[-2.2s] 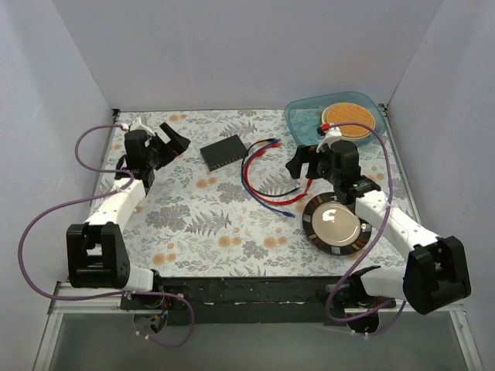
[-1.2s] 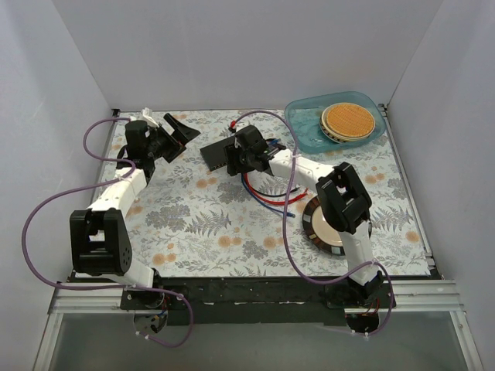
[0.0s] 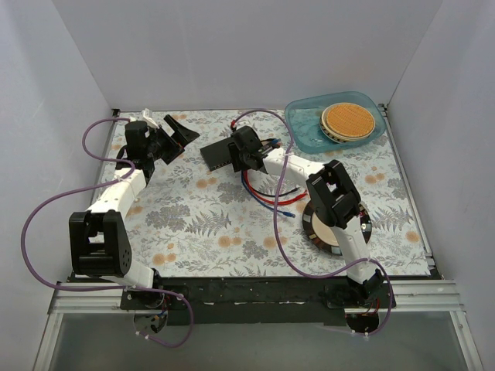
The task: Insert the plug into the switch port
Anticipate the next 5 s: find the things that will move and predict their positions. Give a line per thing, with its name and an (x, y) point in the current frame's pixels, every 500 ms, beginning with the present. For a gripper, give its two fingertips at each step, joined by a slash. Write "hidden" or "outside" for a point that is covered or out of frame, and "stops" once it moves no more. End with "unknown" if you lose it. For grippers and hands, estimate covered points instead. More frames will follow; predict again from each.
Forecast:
black ethernet cable: (261, 171) (261, 171) (262, 168) (260, 146) (262, 106) (293, 86) (298, 88) (294, 103) (285, 138) (272, 169) (265, 177)
red ethernet cable: (270, 179) (270, 179) (270, 179) (278, 176) (296, 167) (306, 153) (295, 148) (277, 159) (272, 168) stops
robot's left gripper: (183, 149)/(197, 134) (184, 150)/(198, 135) (184, 151)/(199, 136) (184, 144)/(199, 132) (188, 144)/(201, 132) (185, 141)/(198, 130) (186, 141)/(199, 131) (189, 141)/(202, 132) (206, 132)/(216, 127) (233, 137)/(242, 133) (234, 139)/(242, 134)
robot's right gripper: (237, 166)/(248, 162) (238, 161)/(247, 159) (242, 160)/(243, 160) (242, 152)/(242, 152) (254, 109)/(254, 109) (299, 86)/(299, 86) (302, 75)/(302, 75) (300, 96)/(300, 96) (277, 148)/(277, 148) (262, 169)/(262, 169) (257, 182)/(257, 182)

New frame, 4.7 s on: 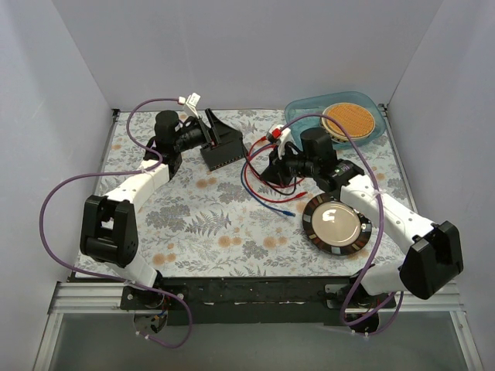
black ethernet cable: (269, 175) (261, 179) (258, 180) (243, 166) (242, 166) (241, 165) (245, 165) (258, 171) (262, 168) (264, 168) (263, 164)
robot's left gripper: (233, 139)/(242, 133) (235, 140)/(242, 135) (239, 136)/(240, 136) (228, 121)/(230, 121) (227, 122)/(228, 121) (226, 123)/(227, 122) (219, 125)/(231, 118) (208, 121)/(229, 116) (236, 129)/(247, 136) (248, 139)/(249, 140) (250, 139)/(251, 140)
robot's right gripper: (260, 176)/(260, 176) (256, 184)/(256, 184) (256, 186)/(258, 184) (241, 154)/(253, 141) (224, 139)/(233, 132) (224, 139)/(233, 134) (227, 140)/(227, 140) (243, 154)/(243, 154) (249, 154)/(249, 154) (251, 153)/(251, 153) (245, 159)/(255, 147)

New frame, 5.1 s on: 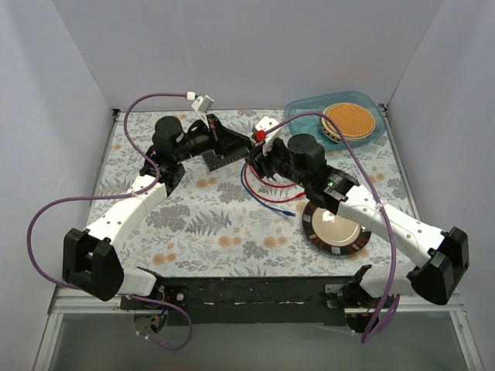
black network switch: (224, 152) (224, 152) (224, 152) (224, 152) (224, 152) (225, 157) (224, 174) (221, 196) (220, 202) stops
black ethernet cable: (263, 164) (264, 165) (265, 165) (269, 160) (272, 155) (274, 155) (276, 161) (277, 171) (278, 173) (279, 197) (277, 211)
red ethernet cable: (272, 168) (272, 168) (272, 168) (272, 168) (272, 168) (273, 167) (275, 170) (272, 179) stops
red ethernet cable: (266, 179) (266, 179) (266, 179) (266, 179) (266, 179) (266, 179) (268, 182) (272, 188) stops
blue ethernet cable: (260, 180) (260, 180) (260, 180) (260, 180) (260, 180) (260, 180) (261, 186) (266, 201) (267, 205) stops
robot's left gripper: (250, 139)/(251, 140) (249, 138)/(250, 139) (240, 131)/(255, 140) (211, 132)/(231, 129) (213, 137)/(234, 132) (219, 141)/(238, 138) (215, 166)/(234, 161) (212, 185)/(232, 179) (202, 193)/(224, 184) stops
robot's right gripper: (245, 158)/(254, 148) (250, 151)/(251, 150) (253, 150)/(254, 149) (263, 155)/(264, 155) (252, 143)/(253, 142) (250, 138)/(251, 138) (246, 159)/(247, 159) (241, 182)/(242, 182) (248, 162)/(249, 162) (249, 208)/(250, 207) (242, 223)/(243, 222)

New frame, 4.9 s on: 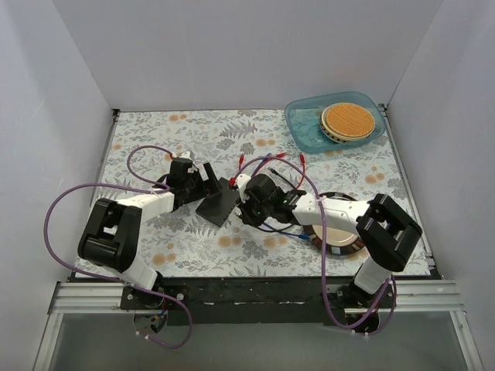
robot's right gripper: (244, 221)/(245, 220) (242, 229)/(243, 228) (239, 225)/(240, 225) (235, 223)/(236, 222) (234, 223)/(235, 222) (234, 223)/(234, 222) (234, 220)/(234, 220) (229, 223)/(230, 223) (231, 221)/(231, 220) stops

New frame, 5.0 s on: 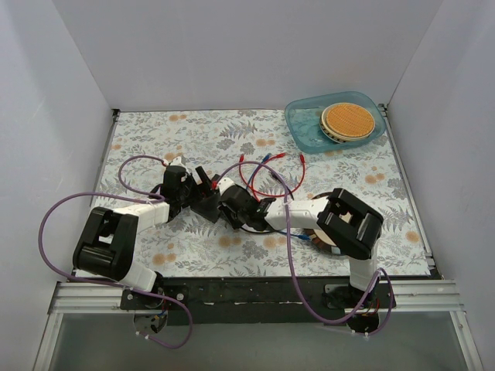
robot's left gripper: (199, 198)/(218, 189) (198, 198)/(216, 189) (198, 197)/(215, 190) (198, 197)/(213, 191) (197, 198)/(212, 192) (194, 201)/(215, 193) (185, 209)/(208, 197) (197, 170)/(220, 161) (227, 162)/(242, 159) (235, 169)/(245, 168) (239, 172)/(240, 172)
robot's right gripper: (229, 218)/(230, 218) (228, 216)/(229, 216) (227, 216)/(227, 215) (226, 216)/(227, 215) (226, 215)/(227, 215) (226, 217)/(227, 216) (220, 221)/(236, 205) (251, 179)/(273, 171) (276, 186)/(298, 181) (281, 192)/(303, 187) (282, 194)/(303, 189)

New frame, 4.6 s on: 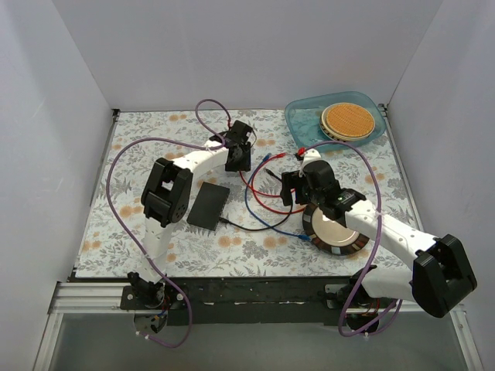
red ethernet cable: (271, 182) (269, 183) (266, 185) (267, 188) (273, 192) (275, 195) (274, 193) (274, 192) (277, 192) stops
robot's left gripper: (235, 170)/(244, 170) (239, 172)/(240, 172) (234, 176)/(235, 176) (241, 172)/(242, 172) (252, 170)/(253, 170) (256, 173)/(257, 173) (253, 170)/(255, 170) (254, 170)/(256, 170) (257, 172)/(258, 172) (227, 160)/(250, 164) (248, 161)/(261, 172)
robot's right gripper: (282, 194)/(304, 189) (281, 194)/(302, 189) (267, 178)/(287, 172) (258, 172)/(271, 166) (256, 169)/(265, 164) (260, 165)/(262, 164) (258, 165)/(259, 164) (256, 166)/(259, 164) (255, 163)/(255, 163) (256, 167)/(256, 167) (255, 188)/(255, 188)

